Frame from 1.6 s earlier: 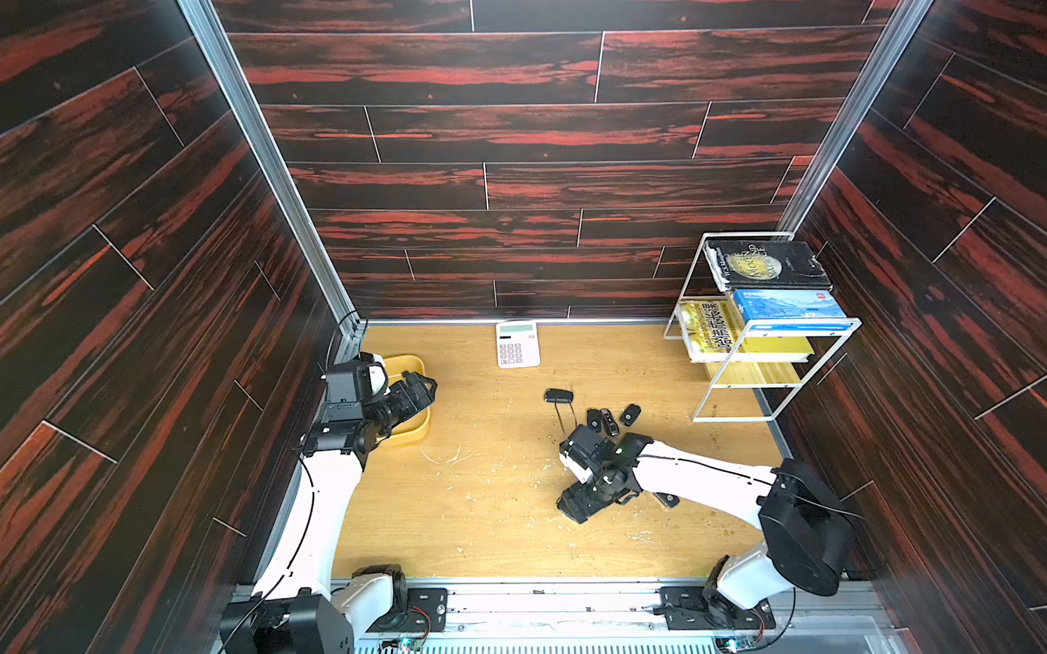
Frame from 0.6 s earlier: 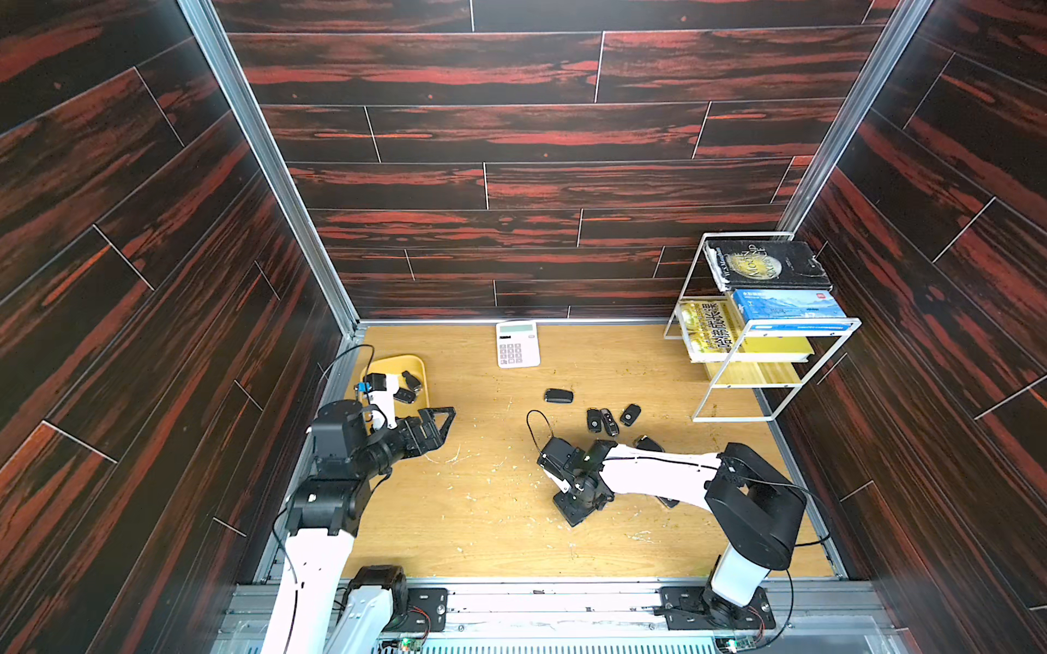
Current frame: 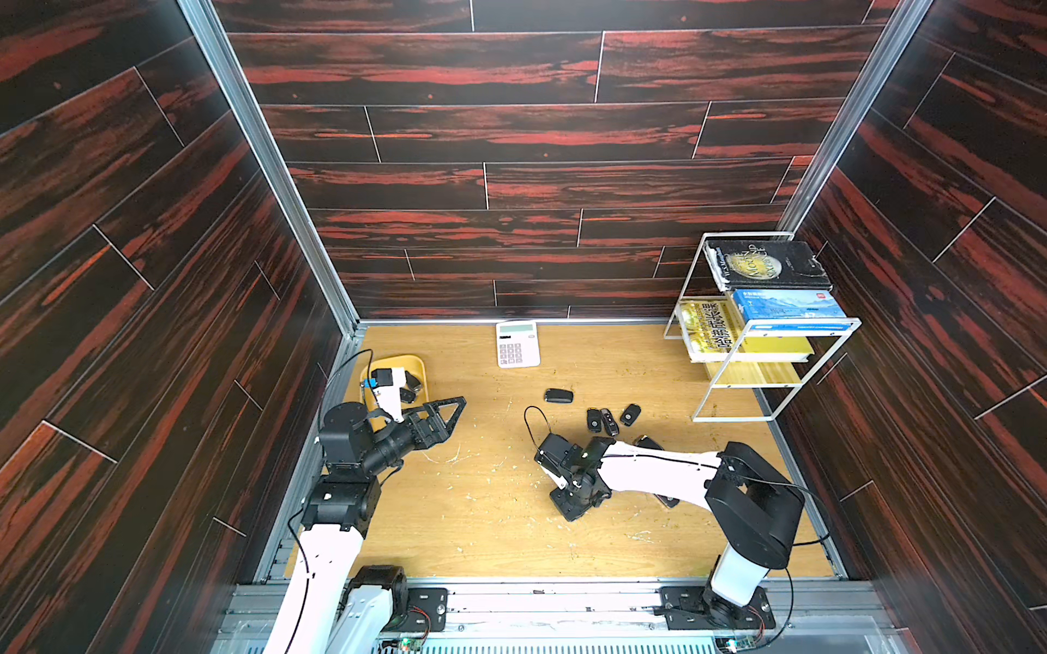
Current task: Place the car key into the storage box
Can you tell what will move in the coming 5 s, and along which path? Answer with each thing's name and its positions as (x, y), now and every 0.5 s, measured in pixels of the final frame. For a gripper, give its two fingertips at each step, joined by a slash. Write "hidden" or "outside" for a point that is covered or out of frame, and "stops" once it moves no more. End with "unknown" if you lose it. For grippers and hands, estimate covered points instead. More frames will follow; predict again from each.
black car key: (566, 507) (561, 460) (556, 413) (551, 392) (547, 380) (550, 392) (550, 402) (550, 410) (550, 412) stops
robot's left gripper: (438, 407)/(463, 400) (457, 399)/(479, 393) (469, 403)/(494, 397) (494, 413)/(528, 423) (501, 407)/(534, 433) (519, 400)/(544, 438) (527, 397)/(550, 437) (532, 395)/(554, 434) (536, 391)/(559, 431) (545, 391)/(563, 431) (546, 399)/(561, 436)
robot's right gripper: (565, 512)/(577, 503) (562, 478)/(575, 471) (550, 410)/(563, 407) (533, 385)/(544, 384) (543, 383)/(554, 385) (546, 396)/(556, 397) (544, 402)/(551, 404) (544, 410)/(551, 412) stops

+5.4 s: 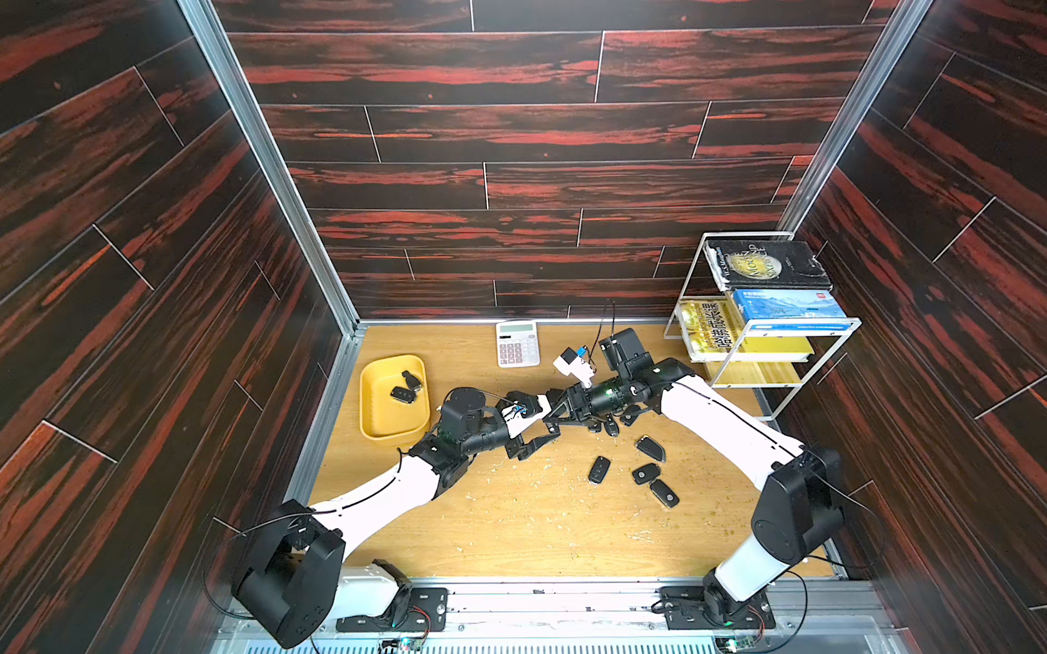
black car key: (551, 422) (551, 422) (546, 423) (524, 419) (477, 402) (447, 389) hidden hidden hidden hidden hidden
robot's left gripper: (546, 402)/(559, 435) (547, 402)/(559, 434) (545, 404)/(559, 436) (526, 411)/(544, 440) (458, 389)/(484, 405) (411, 380)/(441, 382) (380, 389)/(409, 382) (379, 391)/(406, 383) (377, 392)/(404, 383) (378, 392)/(405, 383) (377, 399)/(413, 389)
robot's right gripper: (544, 418)/(551, 420) (544, 418)/(551, 420) (537, 413)/(551, 416) (528, 393)/(544, 397) (548, 374)/(564, 382) (551, 396)/(568, 404) (553, 404)/(570, 412) (554, 407)/(570, 415) (554, 410)/(570, 418) stops

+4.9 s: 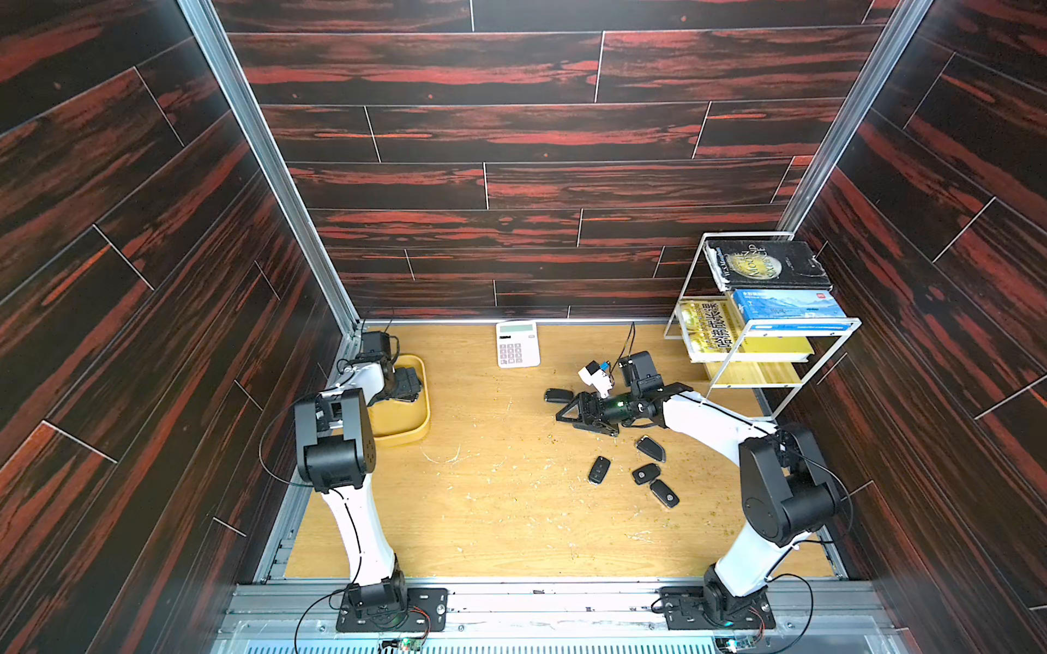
black car key: (599, 469) (599, 469) (599, 469) hidden hidden hidden hidden hidden hidden (591, 445) (588, 440)
robot's left gripper: (377, 397)/(412, 386) (372, 390)/(409, 379) (389, 354)/(422, 334) (424, 390)/(452, 371) (432, 392)/(458, 376) (434, 393)/(460, 377) (463, 404)/(490, 395) (495, 424)/(524, 435) (526, 425)/(552, 451) (553, 411)/(574, 440) (565, 421)/(580, 455)
robot's right gripper: (557, 417)/(573, 424) (560, 409)/(579, 414) (581, 425)/(607, 429) (578, 473)/(608, 477) (573, 470)/(604, 479) (584, 473)/(610, 480) (589, 473)/(602, 477) (595, 471)/(608, 475) (592, 456)/(605, 460) (586, 452)/(595, 456) (585, 440)/(593, 444)

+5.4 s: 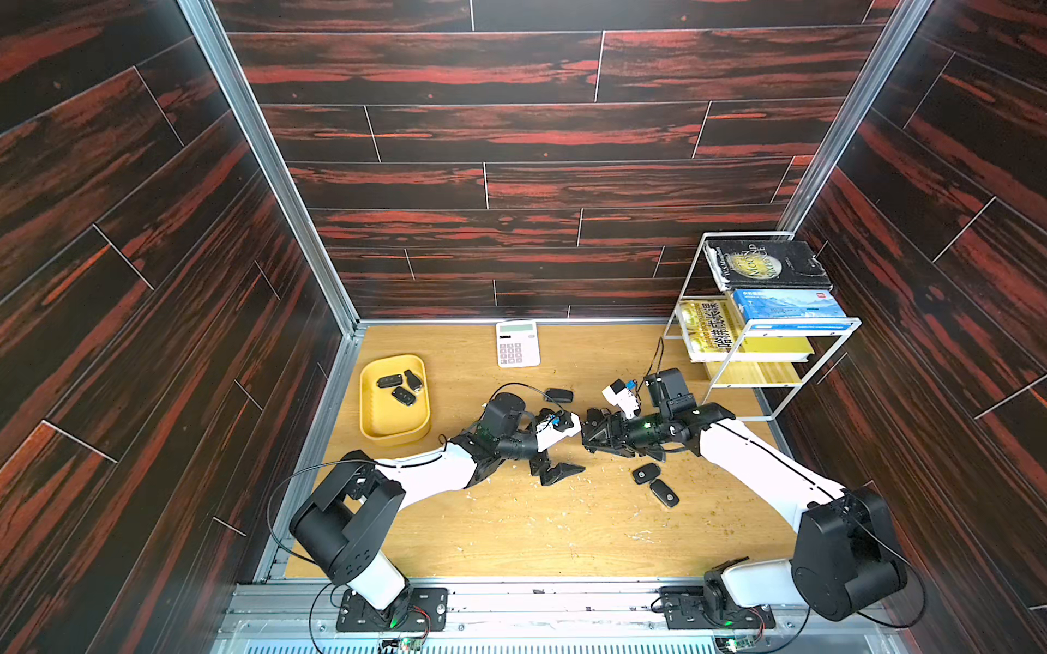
black car key: (587, 435) (587, 436) (586, 437) (586, 440) (585, 441) (585, 441) (578, 441) (563, 440) (494, 410) (416, 389) hidden
robot's left gripper: (574, 429)/(584, 469) (577, 418)/(587, 460) (582, 424)/(589, 466) (587, 426)/(593, 463) (587, 430)/(592, 462) (588, 431)/(593, 462) (586, 432)/(592, 463) (561, 427)/(570, 456) (482, 396)/(505, 417) (393, 388)/(423, 392) (374, 401)/(404, 398)
robot's right gripper: (583, 442)/(591, 446) (582, 444)/(589, 448) (582, 443)/(589, 447) (582, 447)/(589, 451) (582, 447)/(589, 451) (581, 447)/(590, 452) (579, 443)/(590, 450) (575, 430)/(588, 437) (575, 413)/(590, 419) (577, 418)/(593, 423) (579, 429)/(595, 435)

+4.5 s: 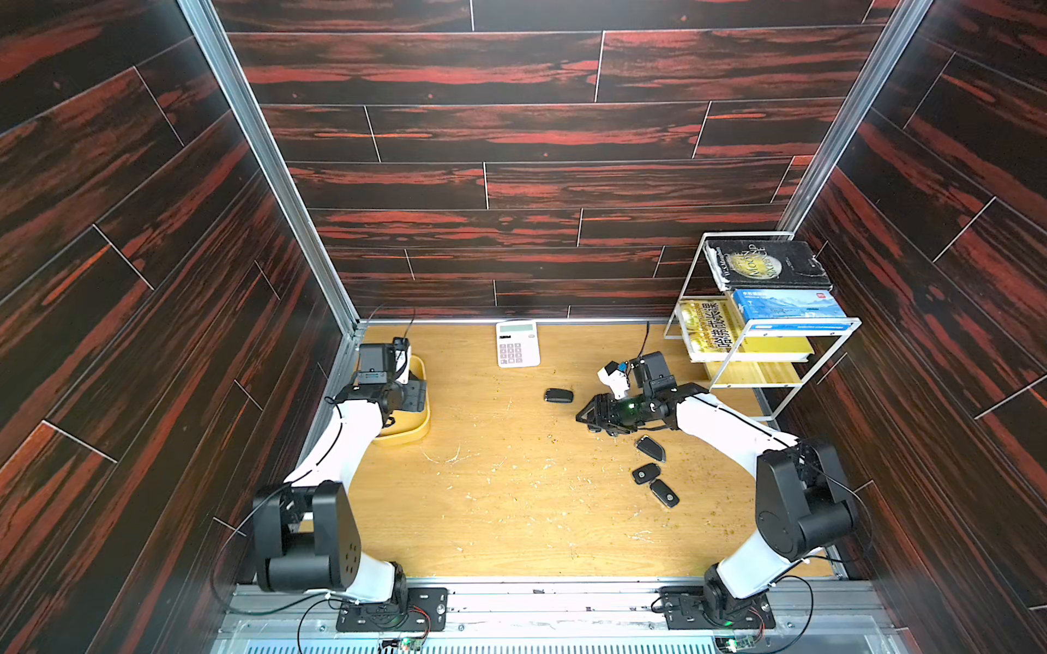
black car key: (416, 389) hidden (386, 410) (386, 411) (386, 413) (386, 414) (386, 414) hidden hidden hidden hidden
robot's left gripper: (392, 388)/(423, 392) (374, 401)/(404, 398) (374, 408)/(403, 404) (374, 415)/(403, 411) (373, 418)/(410, 412) (374, 374)/(409, 358) (432, 346)/(457, 331) (462, 357)/(482, 343) (477, 357)/(498, 349) stops
robot's right gripper: (577, 418)/(593, 423) (579, 429)/(595, 435) (579, 434)/(594, 439) (581, 440)/(596, 444) (583, 441)/(600, 446) (592, 427)/(620, 431) (633, 449)/(666, 456) (648, 488)/(683, 499) (646, 494)/(680, 505) stops

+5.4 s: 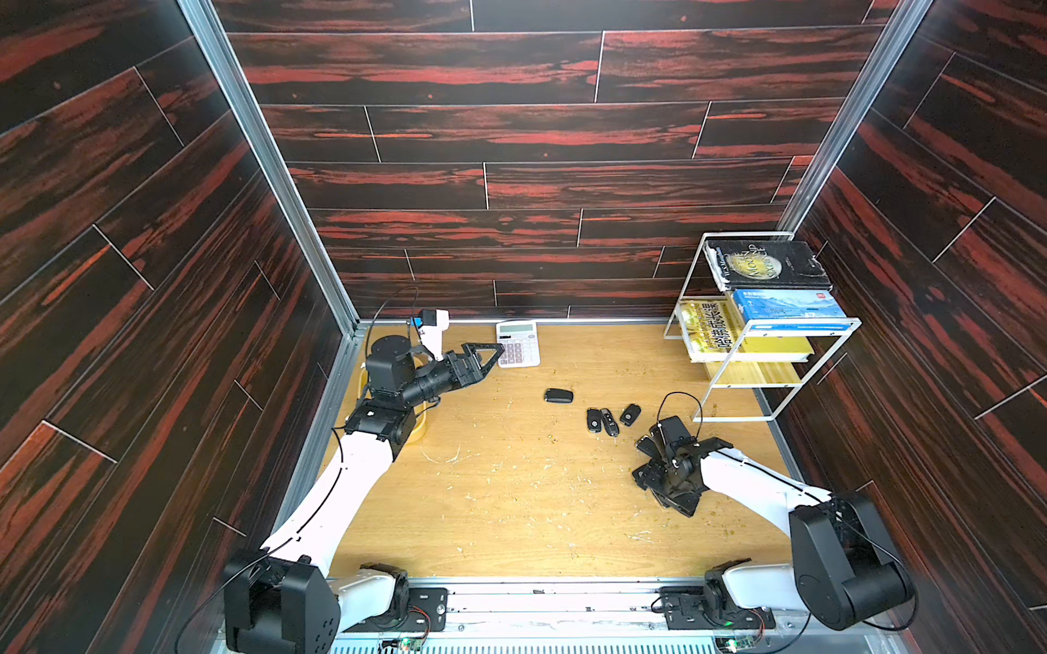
black car key: (664, 492) (664, 492) (664, 495) (663, 497) (662, 499) (653, 498) (624, 481) (596, 451) (580, 437) stops
robot's left gripper: (481, 356)/(502, 348) (482, 357)/(503, 348) (482, 360)/(503, 352) (484, 359)/(504, 351) (484, 360)/(504, 352) (481, 365)/(503, 357) (498, 381)/(519, 371) (503, 388)/(523, 375) (537, 400)/(555, 395) (541, 418)/(560, 420) (550, 392)/(568, 394)
robot's right gripper: (644, 490)/(673, 508) (642, 487)/(673, 509) (637, 489)/(665, 517) (638, 493)/(664, 518) (649, 507)/(662, 517) (648, 505)/(661, 514) (609, 477)/(624, 482) (586, 446)/(600, 447) (576, 457)/(588, 455) stops

